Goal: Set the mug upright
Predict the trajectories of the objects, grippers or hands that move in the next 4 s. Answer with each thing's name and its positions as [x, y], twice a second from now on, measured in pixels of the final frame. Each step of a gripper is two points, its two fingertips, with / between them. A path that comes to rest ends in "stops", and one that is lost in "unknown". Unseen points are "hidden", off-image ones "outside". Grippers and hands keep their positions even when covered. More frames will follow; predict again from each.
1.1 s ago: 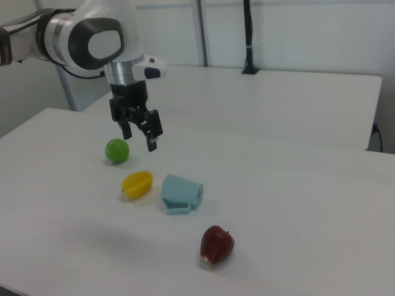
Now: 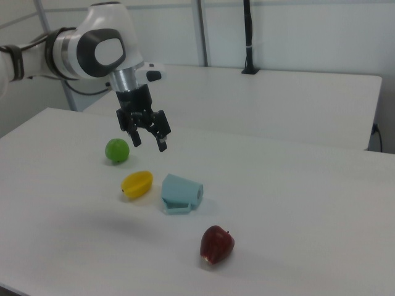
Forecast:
light blue mug: [181, 193] [181, 193] [181, 193] [181, 191] [181, 189] [178, 185] [174, 181] [173, 182] [173, 186]
black robot gripper: [137, 145]/[163, 150] [142, 162]/[167, 159] [148, 177]/[171, 168] [159, 176]/[173, 170] [171, 174]/[176, 171] [172, 171]/[176, 169] [171, 168]/[176, 168] [174, 170]/[185, 175] [179, 176]/[198, 186]

